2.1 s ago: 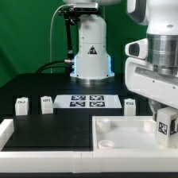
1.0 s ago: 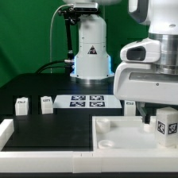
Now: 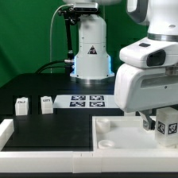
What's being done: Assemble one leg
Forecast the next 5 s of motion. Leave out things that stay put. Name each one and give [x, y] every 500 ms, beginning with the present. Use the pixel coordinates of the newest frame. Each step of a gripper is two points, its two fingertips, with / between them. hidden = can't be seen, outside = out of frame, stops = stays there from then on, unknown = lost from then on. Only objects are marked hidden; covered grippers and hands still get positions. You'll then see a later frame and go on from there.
gripper: [151, 128]/outside [159, 126]/[172, 124] [158, 124]/[174, 127] [163, 123]/[175, 129] [157, 121]/outside [152, 124]/outside [151, 127]/outside [152, 129]/outside [160, 127]/[174, 126] [160, 126]/[176, 128] [162, 125]/[175, 130]

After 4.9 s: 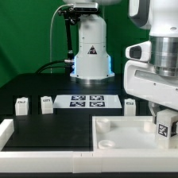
gripper: [161, 125]/[175, 130] [163, 124]/[175, 131] [156, 122]/outside [151, 125]/outside [149, 129]/outside [157, 128]/[171, 127] [158, 127]/[174, 128] [160, 125]/[174, 129] [164, 124]/[172, 130] [165, 123]/[174, 132] [160, 121]/outside

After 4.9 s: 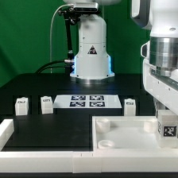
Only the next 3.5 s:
white table leg with marker tags: [168, 129] [168, 129] [167, 129] [167, 129] [166, 129] [162, 129] [155, 128] [153, 129]
white square tabletop with corner sockets: [134, 136] [134, 136] [134, 136] [134, 135] [133, 135] [130, 132] [125, 131] [125, 133]
gripper: [162, 121]/outside [156, 122]/outside [152, 126]/outside [155, 127]/outside [161, 127]/[176, 127] [155, 125]/[171, 129] [144, 123]/[158, 129] [136, 121]/[166, 132]

